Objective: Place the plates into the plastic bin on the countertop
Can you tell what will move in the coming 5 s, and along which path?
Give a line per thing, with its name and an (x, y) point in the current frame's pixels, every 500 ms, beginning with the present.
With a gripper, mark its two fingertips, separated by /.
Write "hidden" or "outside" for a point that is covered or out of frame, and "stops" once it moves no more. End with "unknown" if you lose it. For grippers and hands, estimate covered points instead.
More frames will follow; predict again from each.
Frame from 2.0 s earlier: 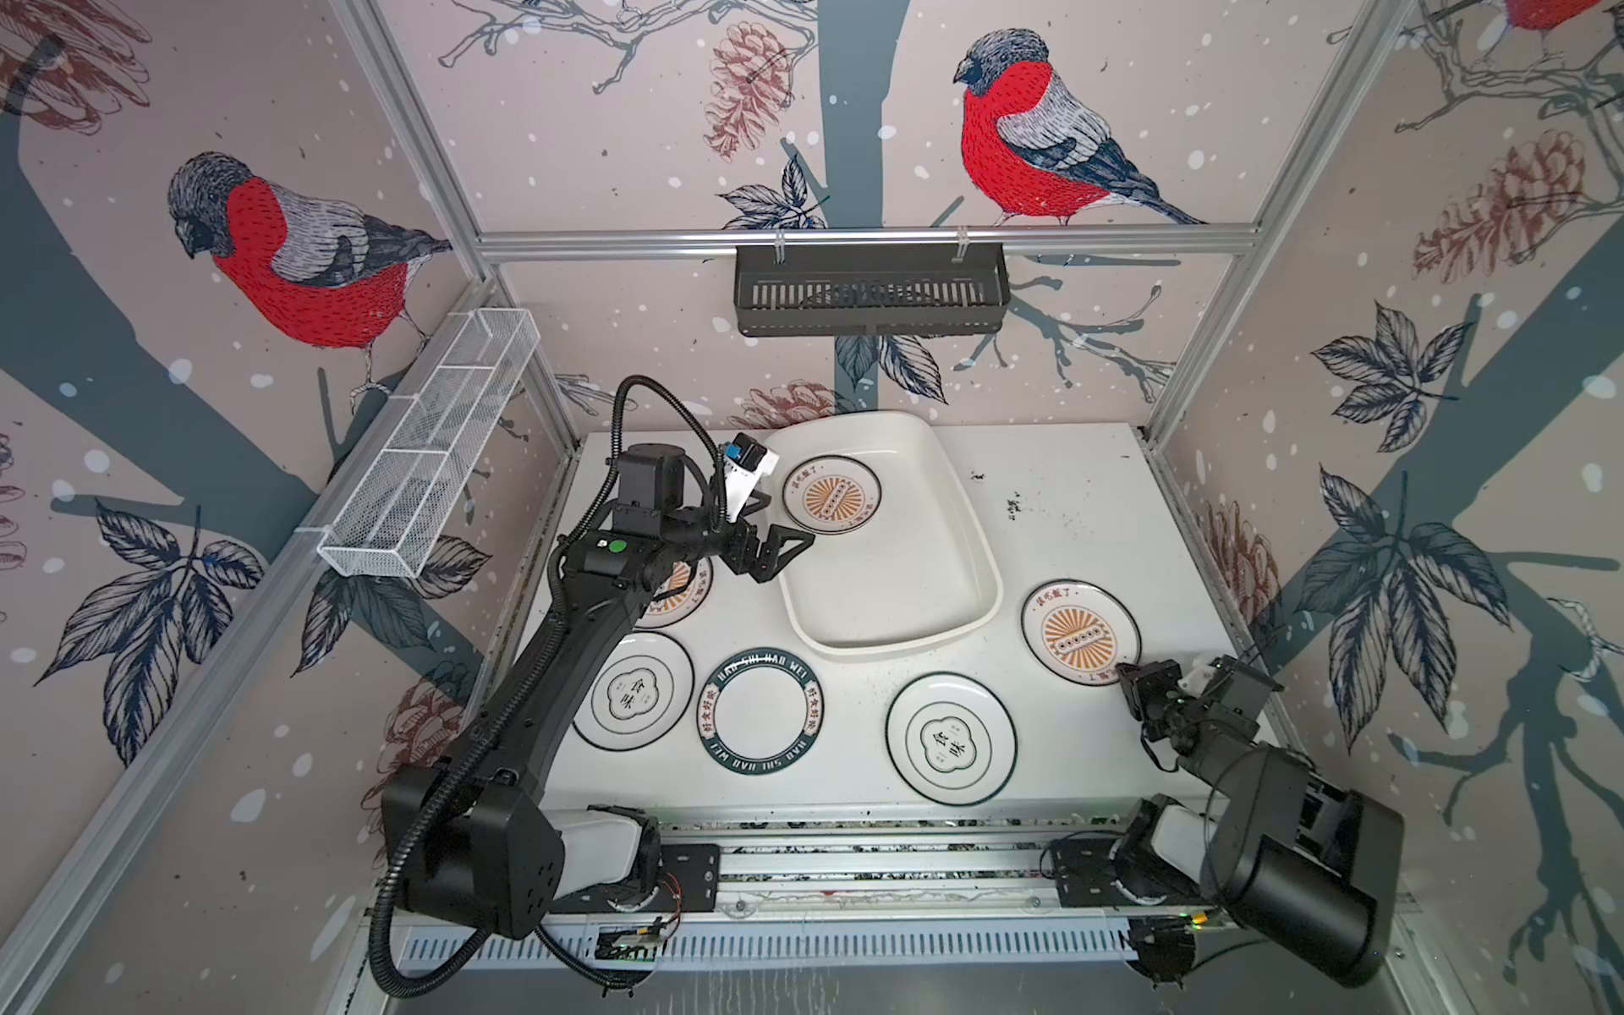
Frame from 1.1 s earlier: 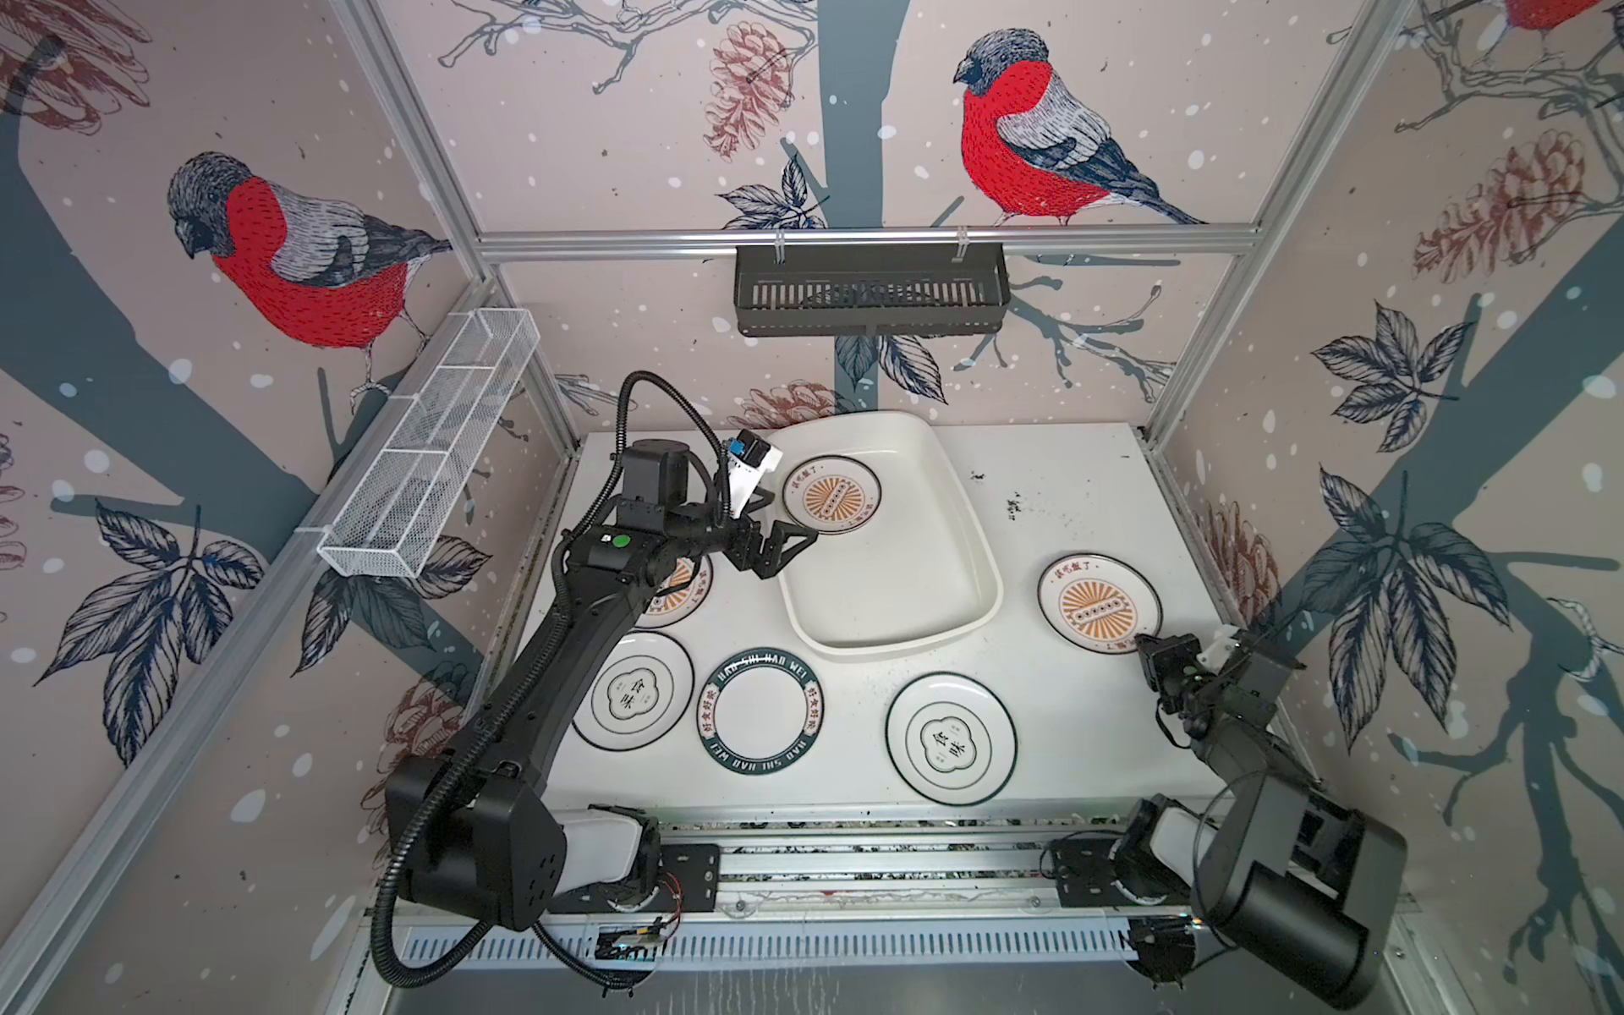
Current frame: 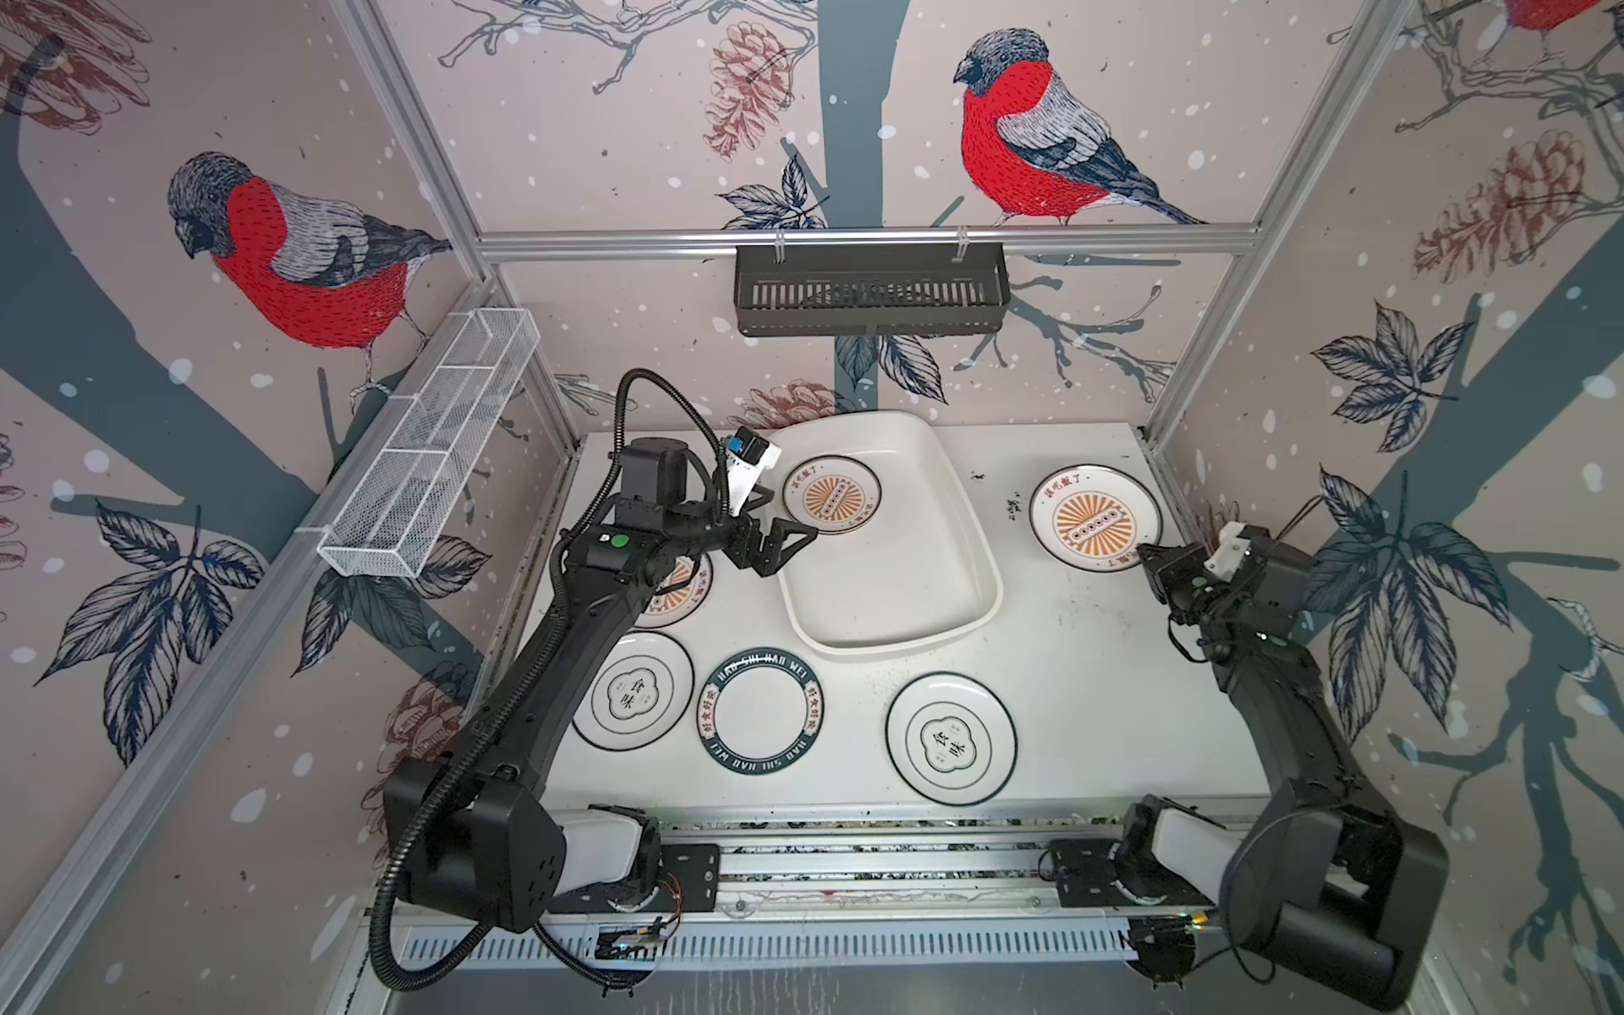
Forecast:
orange sunburst plate: (1096, 518) (1004, 491) (917, 473) (869, 474) (848, 480) (836, 486) stops
robot's left gripper: (774, 495)/(815, 532) (771, 488)/(813, 526) (754, 476)/(803, 512) stops
robot's right gripper: (1142, 549)/(1143, 550) (1066, 498)/(1066, 499) (964, 485)/(965, 486) (915, 482)/(916, 483) (893, 484)/(893, 484) (882, 492)/(883, 492) stops

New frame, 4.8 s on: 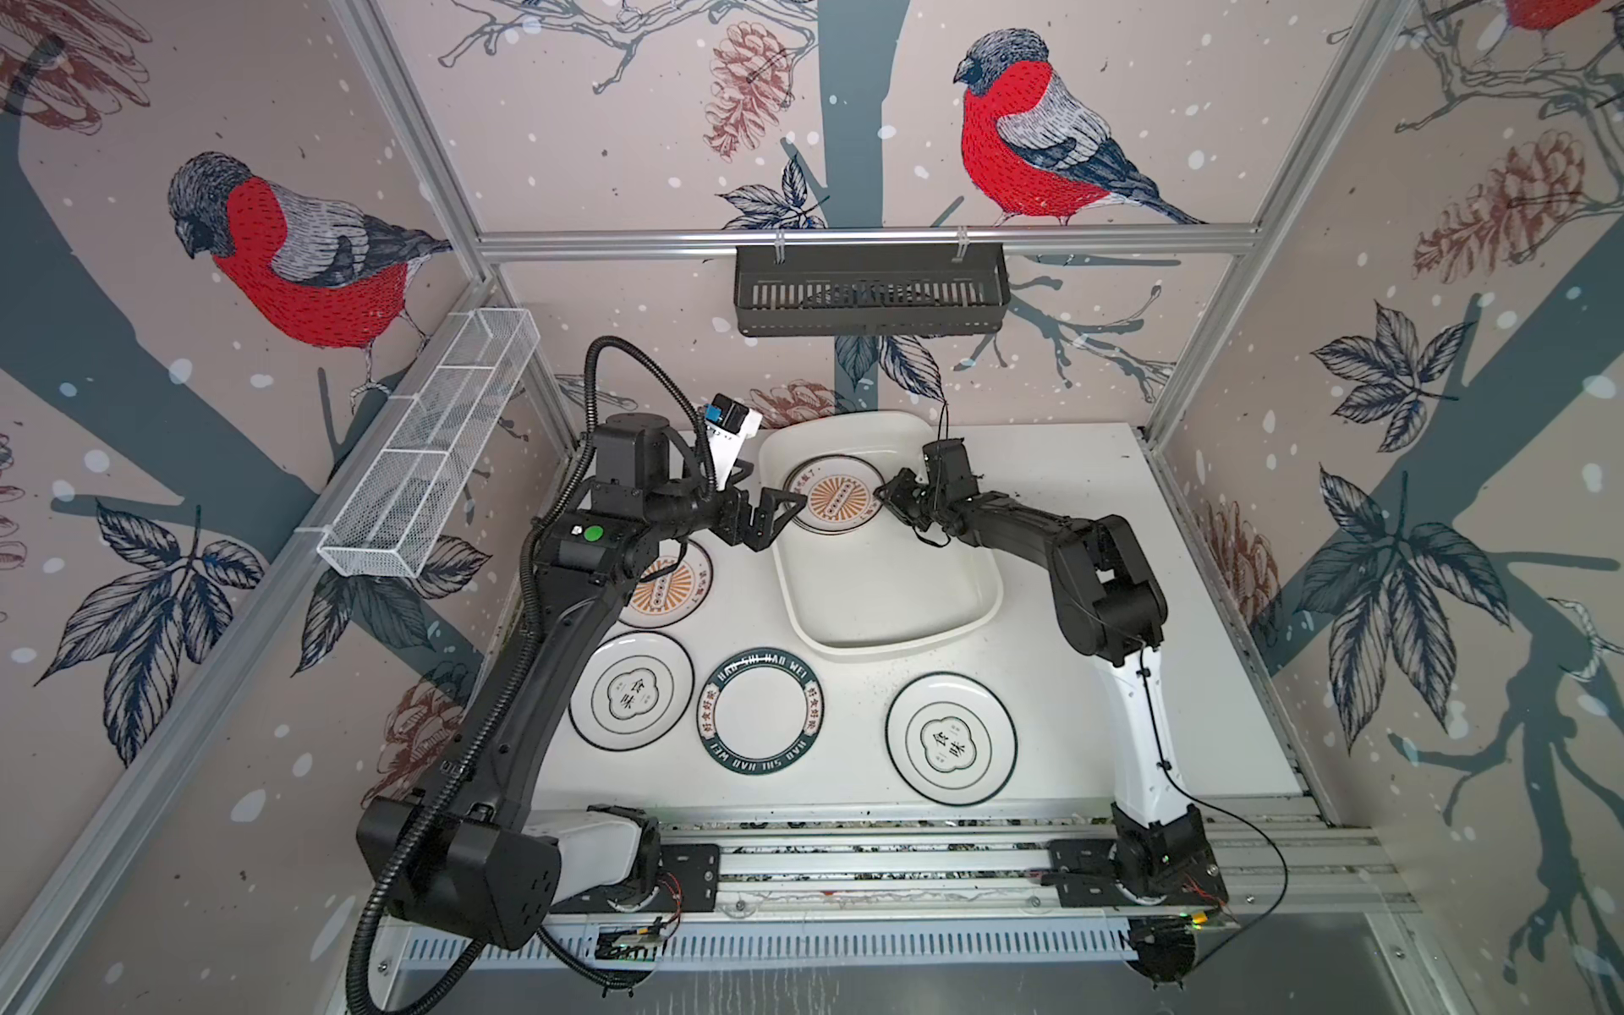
robot's left gripper: (754, 467)/(803, 499) (753, 467)/(803, 500) (753, 469)/(803, 501) (751, 478)/(801, 512) (746, 486)/(796, 524) (747, 502)/(796, 538) (759, 523)/(804, 557) stops
robot's right gripper: (877, 486)/(883, 492) (877, 485)/(884, 491) (879, 479)/(887, 486) (914, 476)/(924, 482) (984, 575)/(997, 582) (1006, 647)/(1019, 654) (1011, 693)/(1024, 702) (1004, 727)/(1017, 736) (999, 732)/(1009, 739) stops

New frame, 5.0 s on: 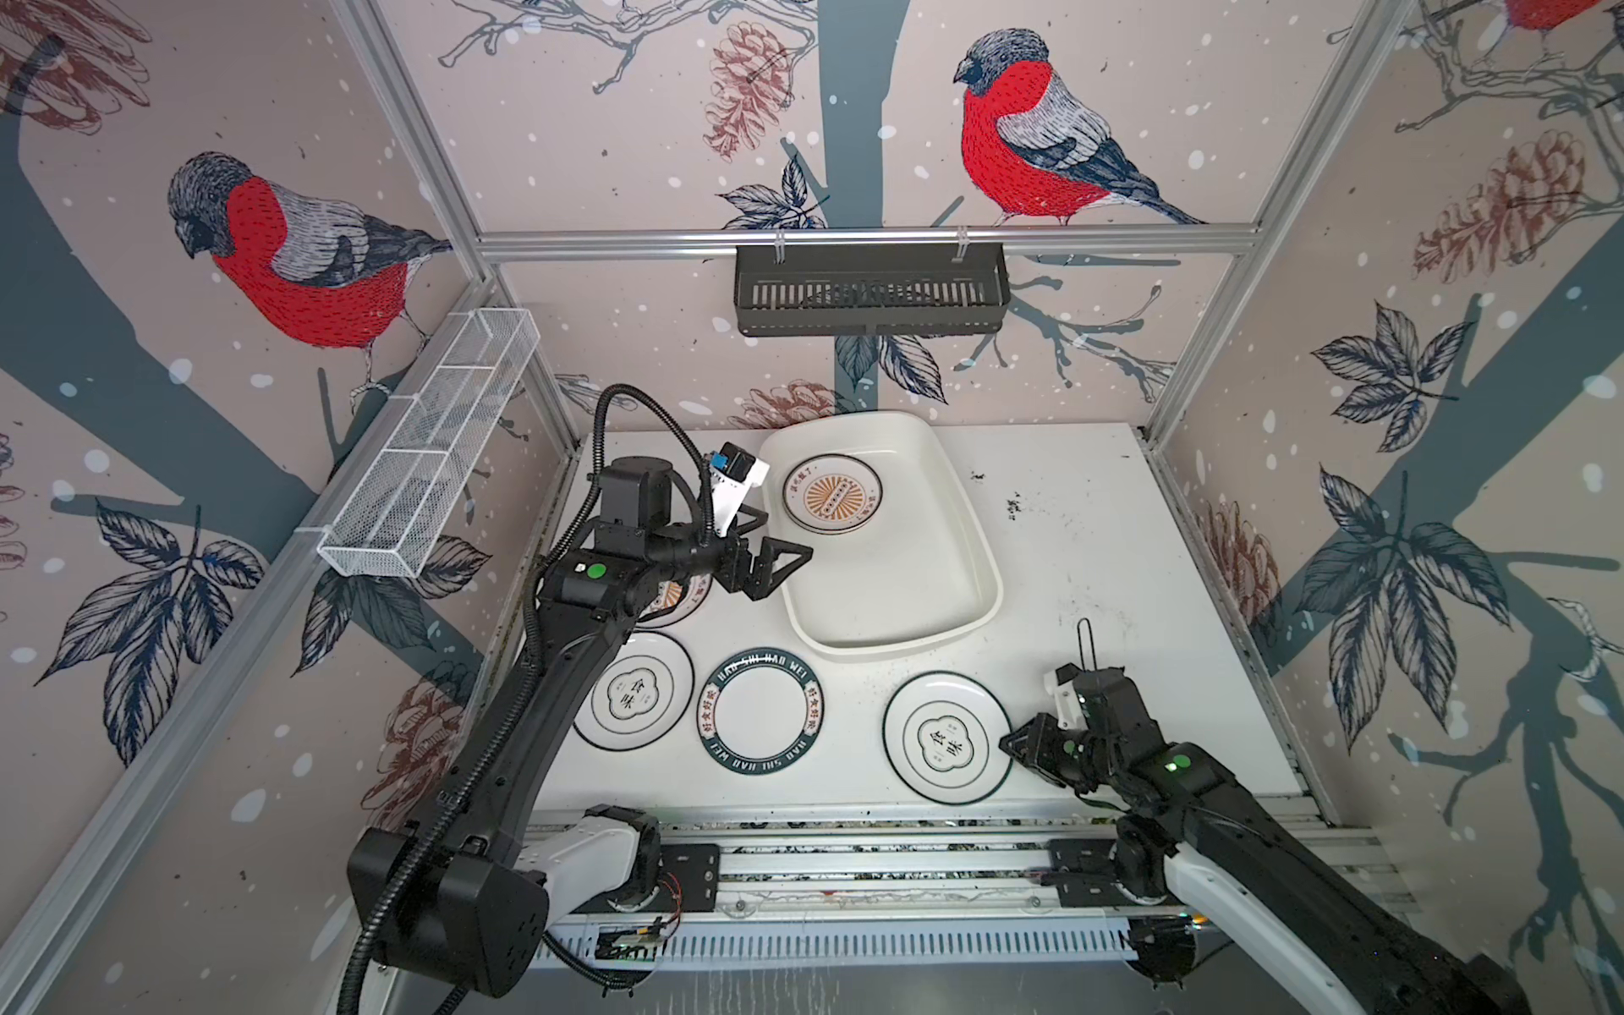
robot's right gripper: (995, 739)/(1003, 744) (995, 737)/(1000, 740) (1001, 731)/(1005, 733) (1002, 724)/(1010, 730) (1000, 724)/(1005, 728) (1001, 722)/(1004, 724) (998, 717)/(999, 718) stops

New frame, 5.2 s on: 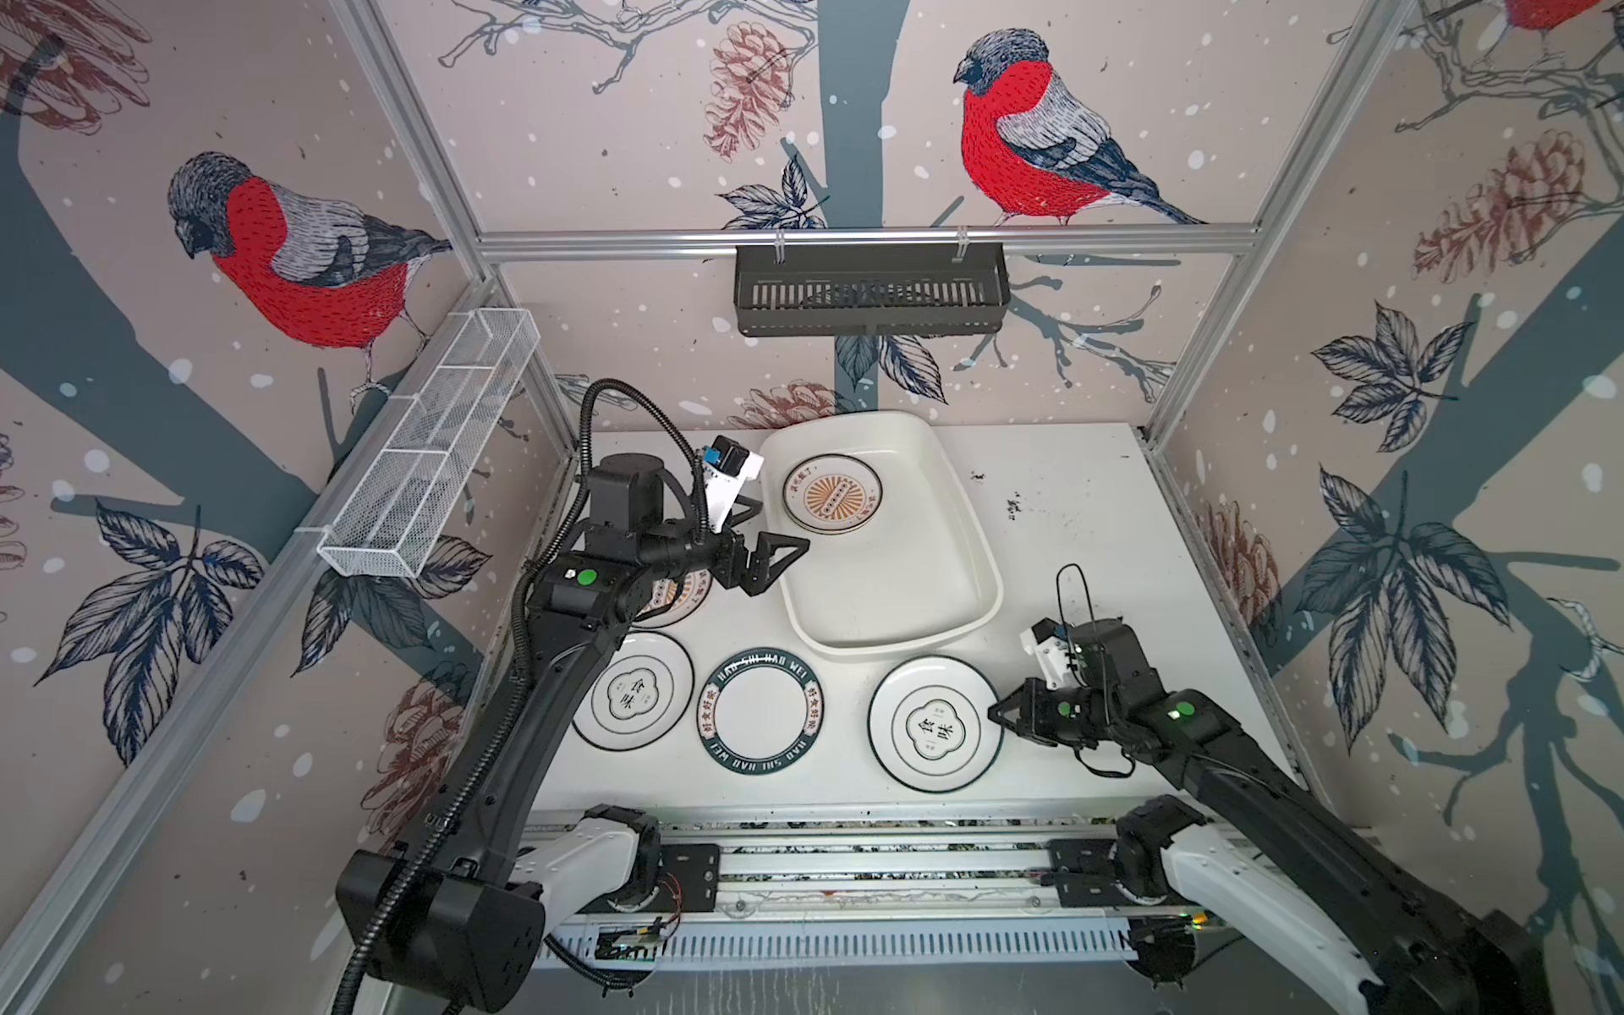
white plate with thin black rim: (936, 723) (919, 714) (901, 705) (893, 611) (881, 584) (874, 591) stops
robot's left gripper: (762, 506)/(806, 544) (762, 504)/(806, 541) (750, 497)/(799, 537) (745, 497)/(795, 541) (747, 500)/(795, 545) (749, 502)/(797, 544) (747, 501)/(796, 542) (747, 502)/(796, 543) (744, 502)/(794, 541) (714, 492)/(774, 522) (697, 512)/(759, 539)
robot's right gripper: (984, 710)/(986, 710) (970, 706)/(971, 707) (952, 683)/(953, 683) (942, 596)/(943, 597) (929, 565)/(930, 565) (918, 578)/(920, 579) (913, 576)/(915, 576) (916, 579)/(920, 580) (915, 581)/(921, 583) (917, 567)/(928, 570) (924, 539)/(935, 541)

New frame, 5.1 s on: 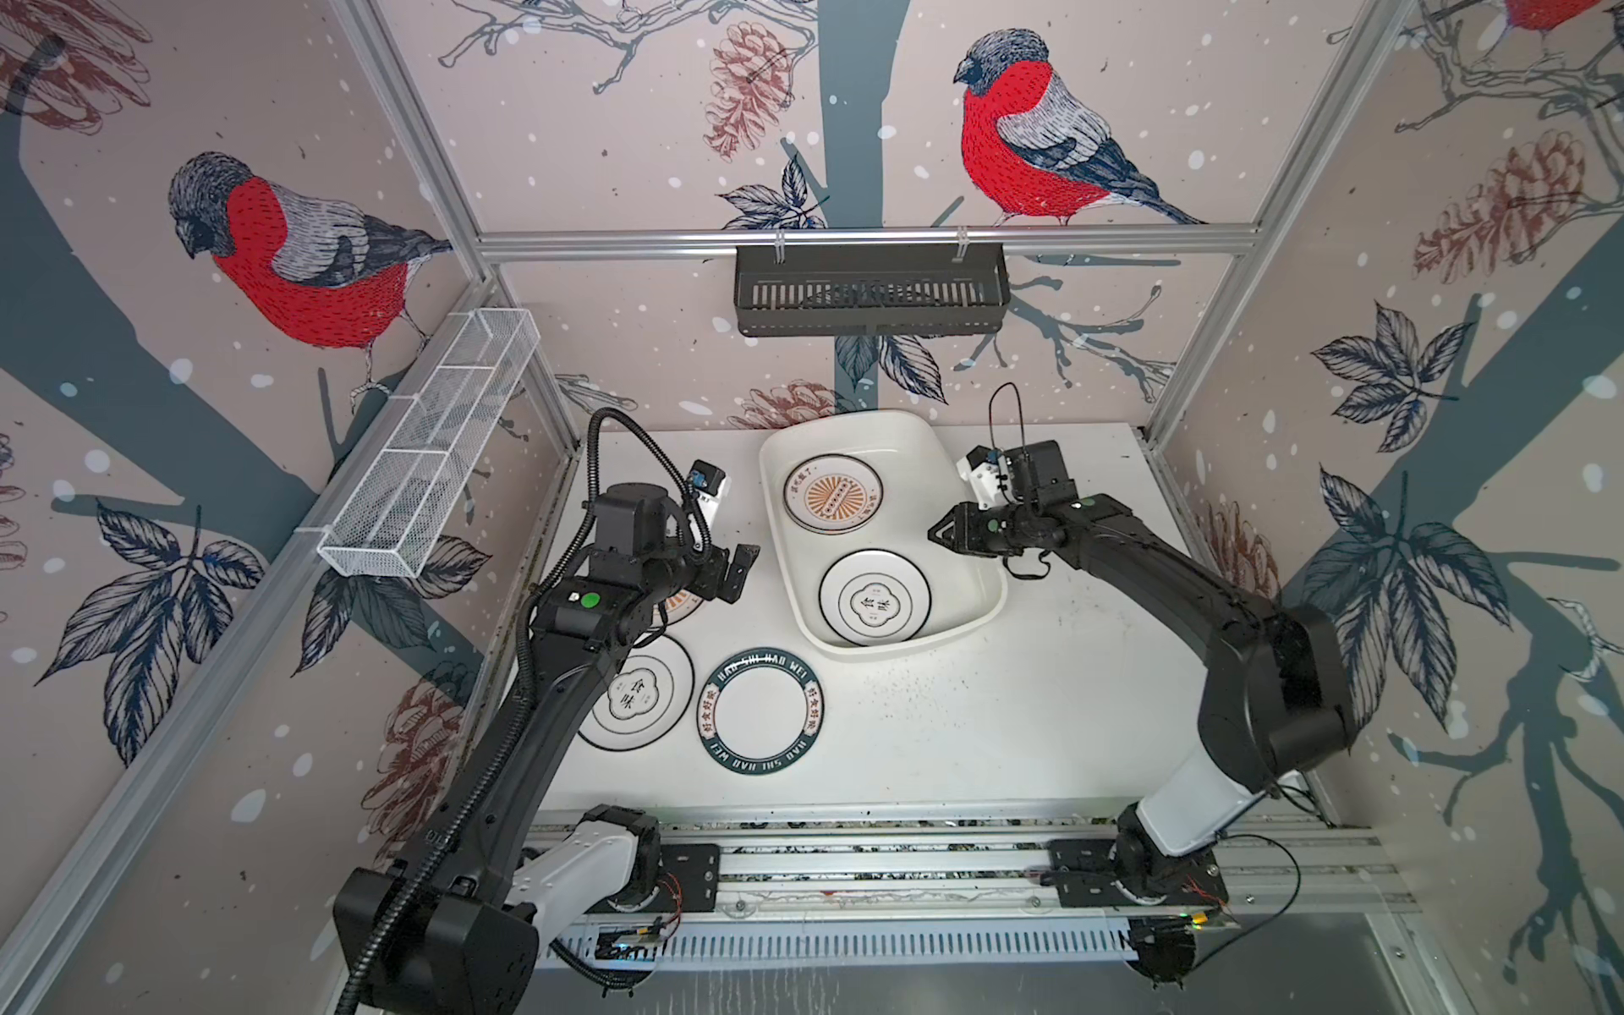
robot's left gripper: (695, 521)/(756, 549) (707, 552)/(764, 582) (718, 536)/(775, 563) stops
robot's right gripper: (928, 533)/(940, 535) (919, 615)/(929, 616) (898, 700)/(908, 702) (865, 743)/(876, 745) (844, 748)/(857, 753) (830, 741)/(841, 749) (816, 727)/(823, 736) (806, 721)/(815, 729) stops

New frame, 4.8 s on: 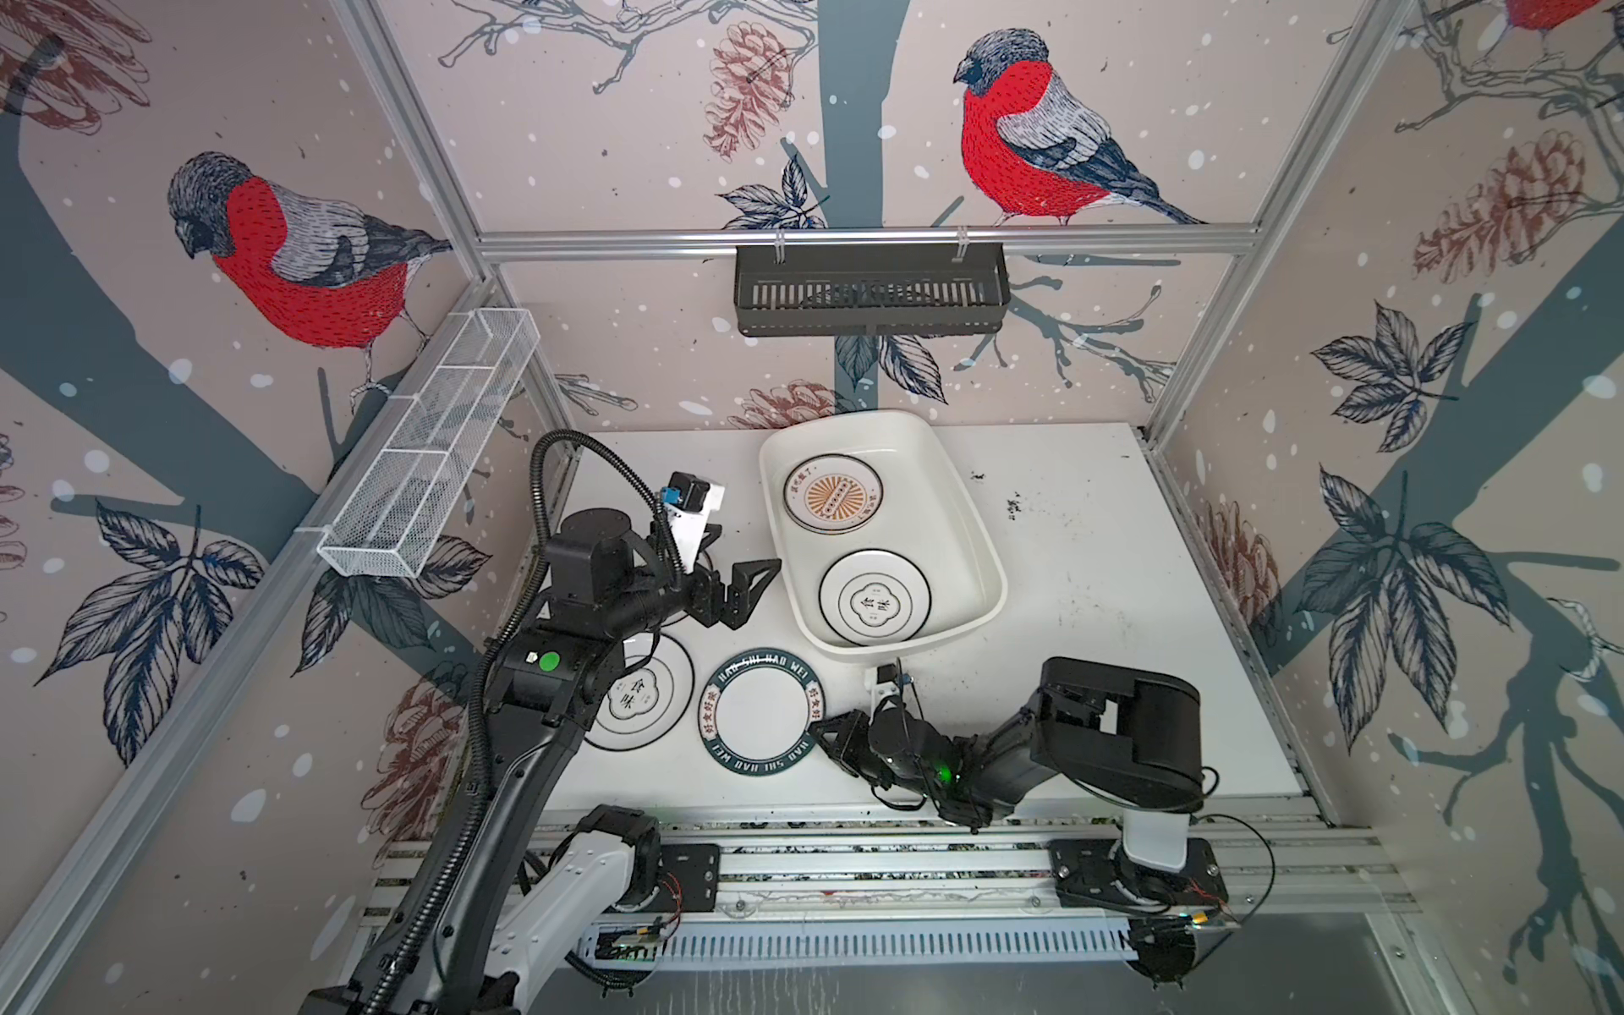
green-rimmed lettered plate: (761, 710) (761, 713) (763, 719) (765, 725) (765, 730) (760, 740) (748, 749) (761, 714) (818, 635) (874, 556) (886, 551)
robot's left gripper: (722, 529)/(778, 563) (721, 530)/(777, 564) (722, 530)/(777, 564) (721, 524)/(777, 559) (719, 522)/(776, 557) (718, 518)/(775, 553) (707, 508)/(768, 539) (698, 485)/(762, 519) (689, 490)/(756, 524) (710, 516)/(770, 555) (715, 525)/(772, 564)
robot's right gripper: (807, 724)/(810, 727) (803, 720)/(807, 724) (808, 723)/(808, 724) (811, 728)/(812, 729) (811, 739)/(812, 740) (809, 741)/(810, 742) (801, 754)/(803, 754) (797, 725)/(798, 725) (848, 621)/(850, 622) (927, 546)/(928, 547) (944, 535)/(945, 535)

